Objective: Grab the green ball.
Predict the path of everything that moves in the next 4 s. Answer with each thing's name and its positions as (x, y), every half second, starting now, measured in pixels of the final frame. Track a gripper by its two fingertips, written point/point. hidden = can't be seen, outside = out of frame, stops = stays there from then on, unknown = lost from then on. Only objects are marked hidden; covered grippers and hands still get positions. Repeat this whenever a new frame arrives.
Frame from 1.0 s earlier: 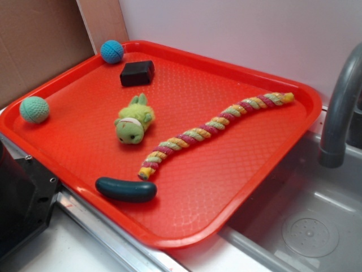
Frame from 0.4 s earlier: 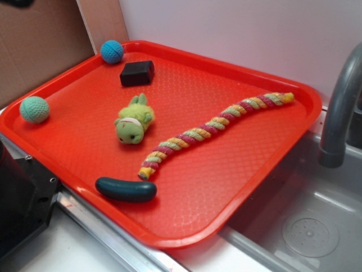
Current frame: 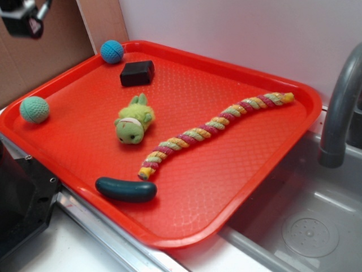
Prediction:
green ball: (34, 110) (31, 111) (27, 112) (23, 113) (20, 114) (19, 114) (36, 83) (73, 14) hidden
robot's right gripper: outside/(25, 36) (11, 88)/(52, 89) (23, 116)/(59, 111) (5, 111)/(44, 111) (5, 121)/(43, 122) (8, 120)/(31, 121) (24, 95)/(40, 98) (69, 7)/(81, 8) outside

